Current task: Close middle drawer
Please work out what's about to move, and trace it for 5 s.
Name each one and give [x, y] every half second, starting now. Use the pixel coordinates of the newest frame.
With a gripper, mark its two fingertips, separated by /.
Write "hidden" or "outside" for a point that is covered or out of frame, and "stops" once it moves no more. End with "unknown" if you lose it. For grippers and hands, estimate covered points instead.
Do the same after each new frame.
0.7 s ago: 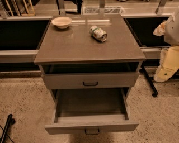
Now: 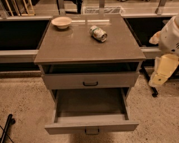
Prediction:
robot gripper: [150, 42]/[150, 85] [140, 63]/[141, 105] [131, 84]/[131, 125] [124, 97]/[124, 139] [120, 99]/[121, 139] [111, 108]/[114, 142] [109, 115]/[110, 141] [109, 120]/[109, 139] [108, 126]/[107, 135] [106, 131]/[105, 134] [103, 132]/[103, 134]

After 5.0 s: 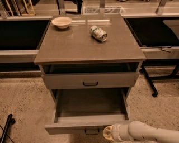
gray drawer with black handle: [91, 111] [91, 110] [91, 107] [91, 104] [91, 103] [91, 103] [91, 103] [91, 99] stops
robot gripper: [103, 132]/[103, 134] [103, 128]/[103, 138] [104, 123]/[105, 140] [104, 118]/[107, 142] [103, 118]/[106, 137] [102, 121]/[102, 127] [102, 119]/[102, 121] [106, 108]/[105, 130] [104, 104]/[104, 129] [102, 104]/[102, 122] [103, 104]/[103, 113]

